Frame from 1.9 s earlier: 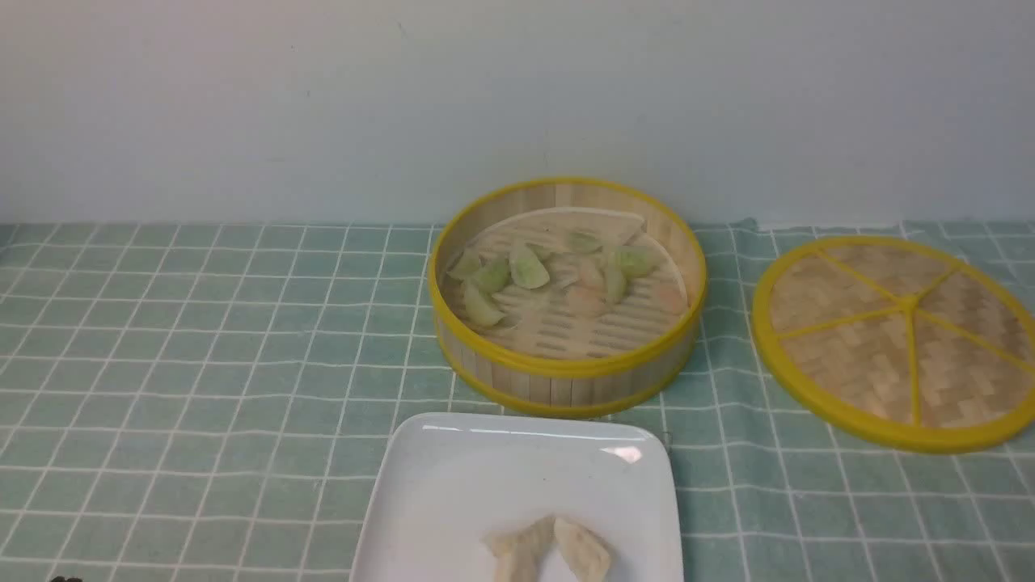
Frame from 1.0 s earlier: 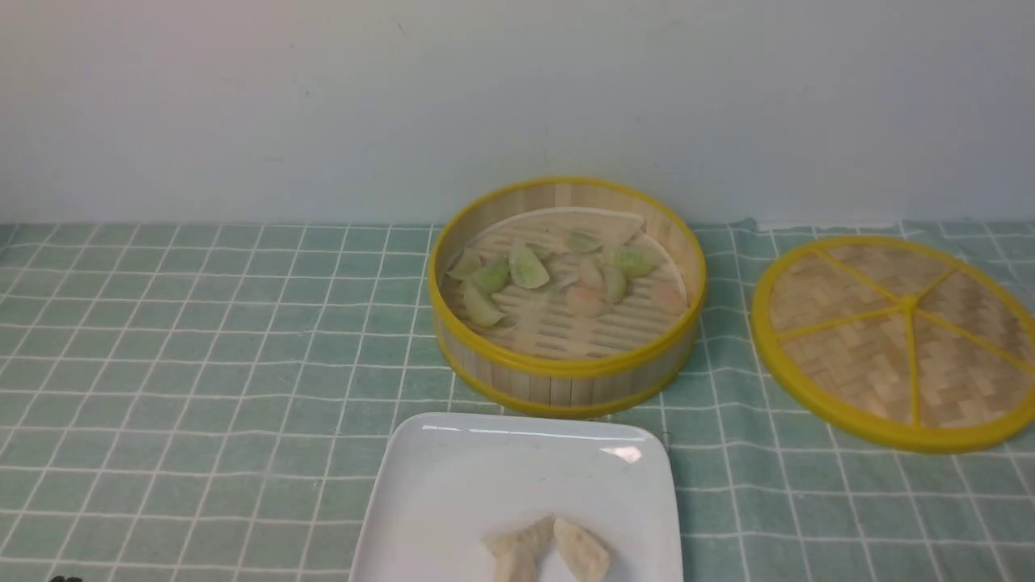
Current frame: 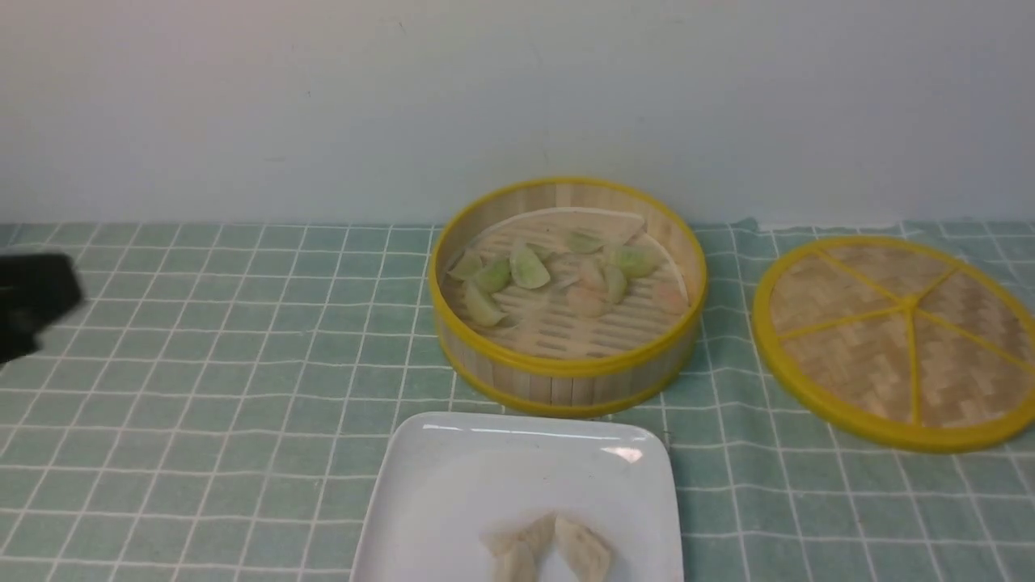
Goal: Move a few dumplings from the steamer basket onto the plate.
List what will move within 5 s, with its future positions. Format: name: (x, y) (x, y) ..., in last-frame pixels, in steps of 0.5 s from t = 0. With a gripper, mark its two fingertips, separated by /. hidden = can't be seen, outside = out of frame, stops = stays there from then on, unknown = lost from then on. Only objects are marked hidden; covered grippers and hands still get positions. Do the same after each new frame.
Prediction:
green dumpling: (480, 306) (480, 306) (480, 306) (480, 306) hidden hidden (451, 316) (438, 478) (463, 499) (469, 500) (471, 496)
robot's left gripper: (79, 293)/(79, 293) (351, 348)/(351, 348) (441, 227)/(454, 234) (470, 272)/(516, 310) (471, 302)/(510, 336) (488, 261)/(511, 277) (436, 364)/(462, 381) (441, 457)/(479, 477) (427, 439)/(432, 442) (302, 491)/(302, 491) (270, 495)/(270, 495)
robot's right gripper: outside (1000, 350)/(1001, 350) (960, 355)/(961, 355) (960, 367)/(961, 367) (961, 376)/(961, 376) (961, 379)/(962, 379) (955, 370)/(955, 370) (917, 338)/(917, 338) (667, 277)/(670, 275) (575, 301)/(605, 276) (581, 312)/(593, 302)

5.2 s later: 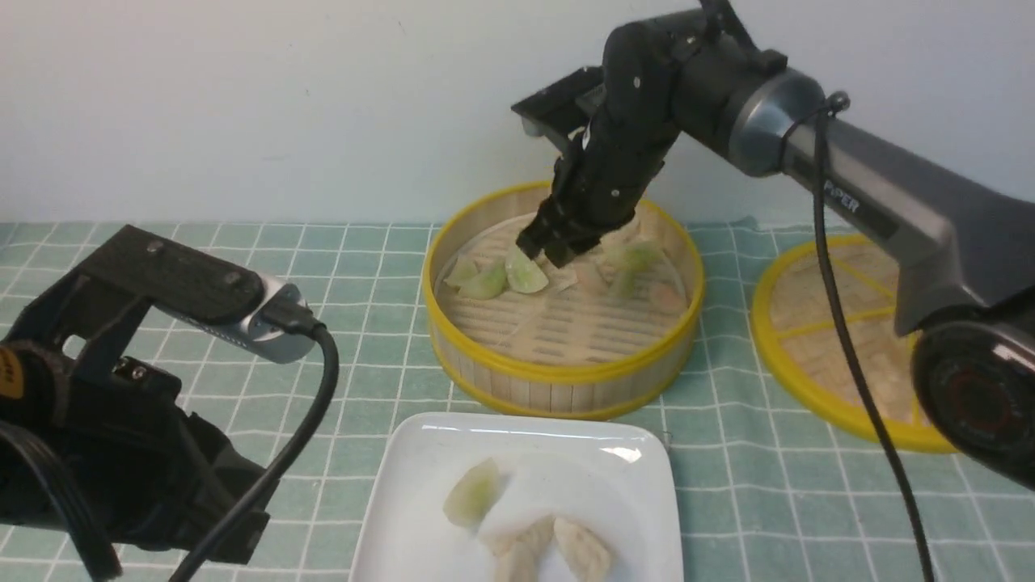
pink dumpling: hidden (561, 362) (558, 472) stops
robot's left gripper: (265, 494)/(265, 494) (256, 492)/(256, 492) (255, 499)/(255, 499) (266, 480)/(267, 480) (309, 424)/(309, 424) (279, 390)/(279, 390) (78, 457)/(78, 457) (43, 469)/(43, 469) outside outside outside
robot's right gripper: (556, 255)/(571, 245) (559, 423)/(576, 410) (532, 482)/(576, 449) (703, 267)/(704, 267) outside outside stops

